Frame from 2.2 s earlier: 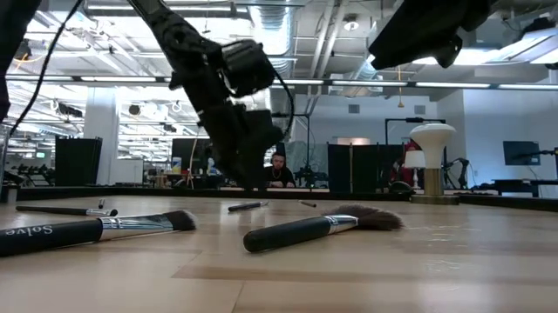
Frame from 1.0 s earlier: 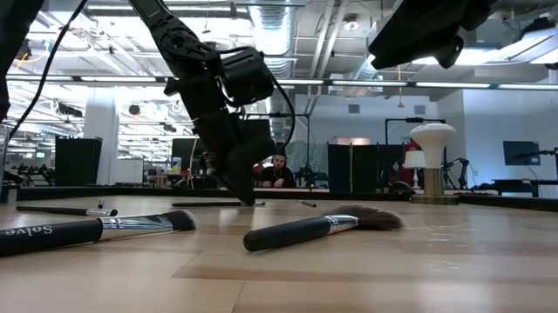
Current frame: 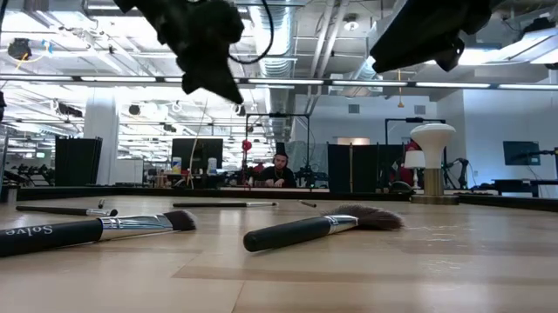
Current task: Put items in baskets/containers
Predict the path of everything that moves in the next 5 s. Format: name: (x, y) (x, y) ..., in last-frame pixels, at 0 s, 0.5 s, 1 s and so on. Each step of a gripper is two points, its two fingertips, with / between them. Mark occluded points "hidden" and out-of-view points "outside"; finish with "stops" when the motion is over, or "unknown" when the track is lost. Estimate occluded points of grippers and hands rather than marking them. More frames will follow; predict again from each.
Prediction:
thin black makeup brush with long silver ferrule: (225, 204) (225, 204) (225, 204) (225, 204) (225, 204) (222, 204) (175, 157) (102, 78) hidden hidden hidden
robot's left gripper: (239, 104)/(239, 104) (217, 178)/(219, 177) (235, 170)/(238, 168) (239, 191)/(242, 190) (237, 208)/(239, 209) (234, 210)/(234, 210) (224, 148)/(224, 148) (170, 39)/(169, 38) outside (23, 7)/(22, 6) outside
robot's right gripper: (372, 58)/(374, 69) (367, 50)/(369, 62) (364, 51)/(366, 60) (371, 53)/(371, 62) (371, 53)/(371, 62) (370, 53)/(371, 62) (366, 94)/(367, 97) (348, 140)/(353, 139) stops

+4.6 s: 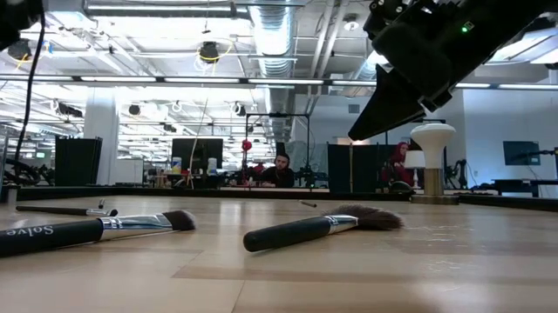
robot's left gripper: outside outside outside outside (133, 1)/outside (240, 29)/(238, 10) (271, 27)/(261, 7) outside outside outside outside
robot's right gripper: (350, 137)/(356, 137) (350, 137)/(356, 137) (349, 135)/(354, 136) (347, 134)/(353, 135) (324, 127)/(332, 130) (323, 131)/(330, 135) (314, 144)/(321, 146) (300, 142)/(306, 144) (295, 175)/(302, 175) (299, 185)/(310, 184) (302, 201)/(311, 201)

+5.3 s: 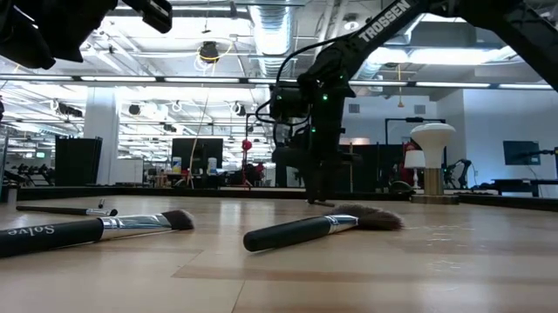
thin black detail makeup brush: (321, 203) (324, 203) (332, 203) (337, 185) (347, 142) (359, 71) (360, 25) (356, 30) (352, 35) stops
robot's left gripper: outside outside outside outside outside outside outside outside (344, 4)/outside outside outside
robot's right gripper: (313, 204)/(321, 204) (322, 209)/(325, 209) (330, 209)/(330, 209) (335, 202)/(335, 202) (337, 148)/(337, 149) (353, 44)/(353, 44) outside (349, 1)/(348, 2) (348, 18)/(347, 19) stops

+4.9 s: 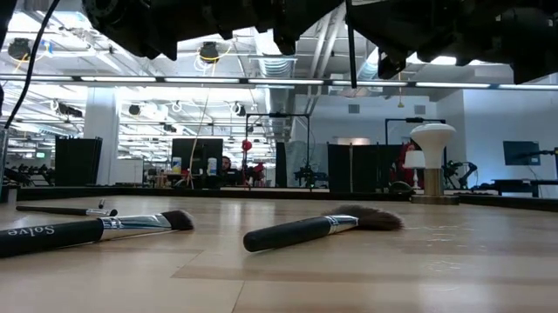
thin black detail makeup brush: (350, 35) (350, 35) (350, 35) (350, 37) (336, 18) hidden hidden hidden hidden hidden hidden
robot's left gripper: outside outside outside outside (354, 17)/(355, 14) outside outside outside outside outside outside
robot's right gripper: (347, 17)/(347, 18) (347, 17)/(347, 18) (347, 17)/(347, 18) (346, 21)/(345, 22) (346, 41)/(342, 45) (347, 48)/(340, 54) (340, 64)/(335, 69) (341, 67)/(335, 73) (341, 67)/(335, 73) (341, 73)/(336, 78) (341, 72)/(336, 79)

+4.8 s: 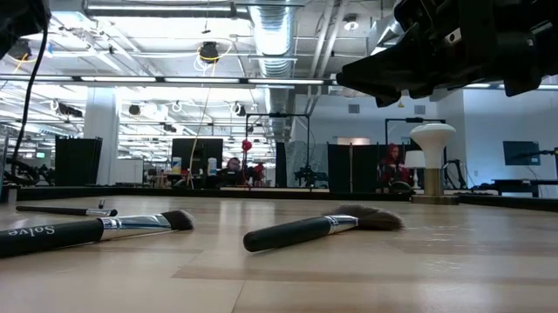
robot's left gripper: outside outside outside (6, 65)/outside outside (183, 10)/outside (228, 63)/(226, 57) (148, 161)/(143, 158) (95, 193)/(83, 190) (107, 210)/(87, 209) (116, 210)/(101, 213)
robot's right gripper: (341, 73)/(336, 78) (342, 75)/(337, 81) (342, 75)/(337, 81) (342, 75)/(337, 81) (342, 75)/(337, 81) (342, 76)/(337, 82) (342, 76)/(337, 82) (340, 78)/(335, 84) (347, 74)/(342, 82) (357, 70)/(351, 79) (358, 75)/(352, 84)

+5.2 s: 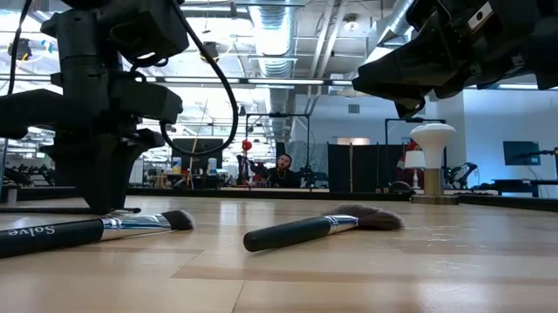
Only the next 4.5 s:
slim black round-tipped makeup brush: (67, 210) (67, 210) (68, 210) (85, 176) (112, 129) hidden hidden hidden hidden hidden
robot's left gripper: (118, 214)/(105, 217) (112, 224)/(103, 226) (111, 224)/(109, 225) (130, 174)/(129, 174) (160, 76)/(159, 76) (103, 14)/(102, 11) outside outside outside outside
robot's right gripper: (358, 75)/(352, 84) (358, 78)/(353, 87) (358, 79)/(353, 88) (359, 83)/(354, 91) stops

